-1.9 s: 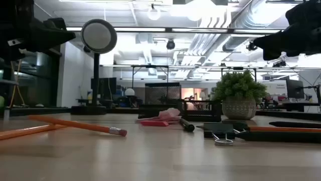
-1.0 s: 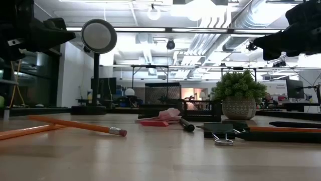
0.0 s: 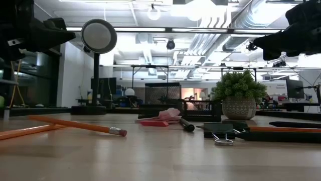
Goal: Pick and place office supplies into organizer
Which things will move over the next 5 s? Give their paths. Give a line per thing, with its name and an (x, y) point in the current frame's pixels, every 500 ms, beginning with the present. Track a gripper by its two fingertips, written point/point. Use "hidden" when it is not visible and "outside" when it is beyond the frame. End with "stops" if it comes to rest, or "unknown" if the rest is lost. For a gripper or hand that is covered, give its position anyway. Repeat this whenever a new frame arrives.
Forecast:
robot's left gripper: (74, 30)/(74, 30) (74, 30)/(74, 30) (74, 30)/(74, 30) (74, 30)/(74, 30) (74, 30)/(74, 30) (74, 30)/(74, 30) (74, 8)/(74, 8) (75, 2)/(75, 2) outside outside (94, 2)/(93, 2)
robot's right gripper: (256, 41)/(254, 42) (256, 41)/(254, 42) (256, 41)/(254, 42) (256, 41)/(254, 42) (256, 41)/(254, 42) (256, 41)/(254, 41) (259, 15)/(257, 17) (260, 6)/(257, 8) outside (235, 2)/(233, 5) (260, 53)/(256, 55)

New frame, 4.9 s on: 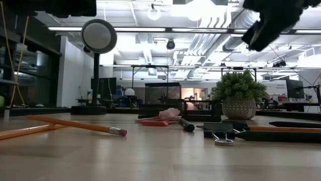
black pen: (300, 125) (300, 125) (300, 125) (299, 125) (299, 125) (299, 125) (296, 124) (283, 117) (270, 110) (248, 98) (214, 79)
robot's left gripper: outside (95, 6)/(95, 6) (111, 28)/(111, 28) (117, 30)/(117, 30) stops
robot's right gripper: (254, 44)/(251, 47) (270, 78)/(267, 80) (290, 114)/(289, 114) (308, 128)/(308, 128) (310, 128)/(310, 129) (300, 112)/(300, 115) (287, 116)/(286, 117) (295, 134)/(293, 133) (285, 131)/(284, 130) (231, 82)/(231, 82) (180, 43)/(180, 42)

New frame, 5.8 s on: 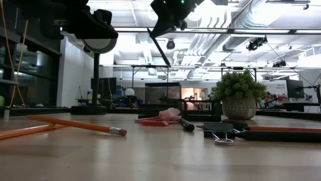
black pen: (159, 48) (159, 51) (160, 54) (160, 58) (167, 64) (172, 71) (167, 81) (162, 90) (159, 96) stops
robot's left gripper: (117, 30)/(117, 30) (117, 31)/(117, 31) (115, 34)/(115, 34) (116, 33)/(115, 33) (118, 29)/(117, 29) (118, 29)/(118, 29) (118, 28)/(118, 28) (119, 27)/(119, 27) (119, 27)/(119, 27) (121, 21)/(121, 21) (123, 16)/(123, 16)
robot's right gripper: (151, 36)/(151, 36) (140, 50)/(140, 51) (139, 52)/(140, 52) (156, 45)/(157, 45) (169, 51)/(170, 52) (170, 54)/(171, 56) (169, 57)/(172, 59) (178, 43)/(176, 48) (242, 40)/(233, 49) (289, 66)/(281, 77) (282, 70)/(275, 76)

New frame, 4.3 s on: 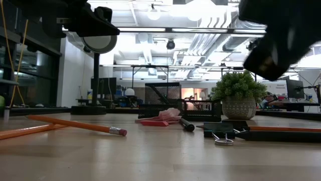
black pen: (293, 137) (293, 137) (293, 137) (293, 137) (293, 137) (292, 136) (291, 135) (288, 135) (286, 134) (290, 136) (294, 137)
robot's left gripper: (119, 27)/(119, 27) (123, 16)/(123, 16) (118, 15)/(118, 15) (119, 11)/(119, 11) stops
robot's right gripper: (291, 53)/(279, 65) (277, 41)/(269, 52) (309, 103)/(298, 106) (310, 107)/(301, 109) (319, 130)/(309, 130) outside/(310, 138) (315, 138)/(304, 137) (303, 137)/(294, 135) (291, 135)/(280, 133) (299, 138)/(286, 137) (310, 171)/(302, 168)

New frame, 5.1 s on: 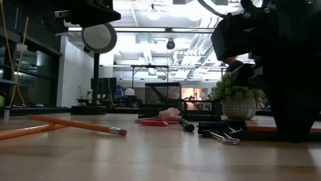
black pen: (293, 136) (283, 105) (232, 54) (204, 39) (190, 41) (174, 54) (156, 74) (158, 84) (161, 96) stops
robot's left gripper: (120, 11)/(120, 11) (119, 12)/(119, 12) (119, 13)/(119, 13) (119, 12)/(119, 12) (121, 7)/(121, 7) (122, 4)/(122, 4) (121, 5)/(121, 5) (121, 7)/(121, 7) (120, 8)/(120, 8) (120, 9)/(120, 9) (126, 14)/(126, 14)
robot's right gripper: (305, 165)/(301, 164) (280, 98)/(278, 98) (222, 57)/(221, 56) (207, 32)/(207, 32) (185, 32)/(185, 32) (168, 51)/(169, 52) (152, 69)/(153, 69) (152, 75)/(153, 76) (157, 66)/(158, 66) (193, 33)/(193, 33) (222, 49)/(222, 49)

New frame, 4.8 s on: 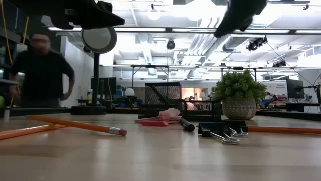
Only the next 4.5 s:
robot's left gripper: (124, 16)/(124, 16) (129, 11)/(129, 11) outside stops
robot's right gripper: (214, 36)/(214, 36) (225, 69)/(225, 69) (211, 96)/(213, 96) (187, 86)/(196, 94) (167, 69)/(176, 81) (186, 81)/(197, 87) (190, 99)/(203, 102) (184, 105)/(199, 109) (180, 112)/(191, 116) (173, 95)/(184, 98)

